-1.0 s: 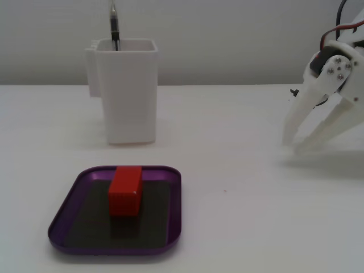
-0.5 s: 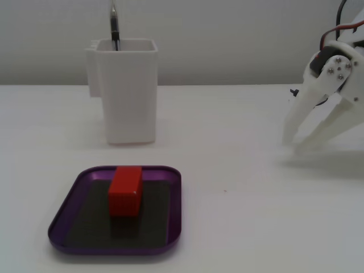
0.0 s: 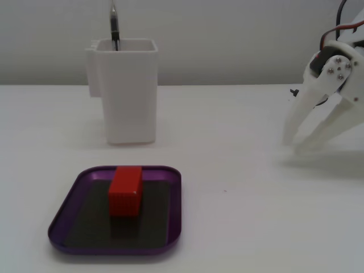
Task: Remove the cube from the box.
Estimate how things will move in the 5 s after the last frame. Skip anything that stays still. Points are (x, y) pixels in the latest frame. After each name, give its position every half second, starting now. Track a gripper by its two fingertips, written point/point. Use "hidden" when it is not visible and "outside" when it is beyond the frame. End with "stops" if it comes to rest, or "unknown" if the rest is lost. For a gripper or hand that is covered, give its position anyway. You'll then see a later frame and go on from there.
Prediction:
red cube: (126, 191) (126, 191) (126, 191) (126, 191) (126, 191) (126, 191) (132, 190) (129, 69) (204, 106) (220, 151) (211, 165)
white robot gripper: (286, 143)/(296, 152) (286, 143)/(296, 152) (248, 88)/(261, 97) (129, 98)/(189, 119) (88, 169)/(146, 183) (100, 181)/(153, 194) (113, 186)/(152, 195) (107, 73)/(147, 87) (182, 109)/(222, 109) (199, 151)/(235, 150) (195, 154)/(234, 161)

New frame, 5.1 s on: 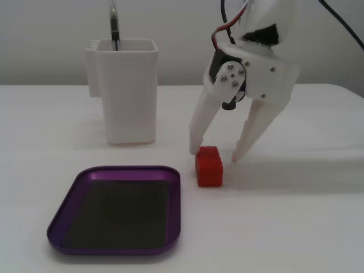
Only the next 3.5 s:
red cube: (209, 166) (219, 166) stops
white robot gripper: (194, 153)/(234, 161) (208, 98)/(245, 118) (243, 73)/(273, 105) (249, 114)/(278, 140) (258, 122)/(286, 144) (275, 130)/(289, 142) (281, 143)/(297, 154) (282, 143)/(297, 154)

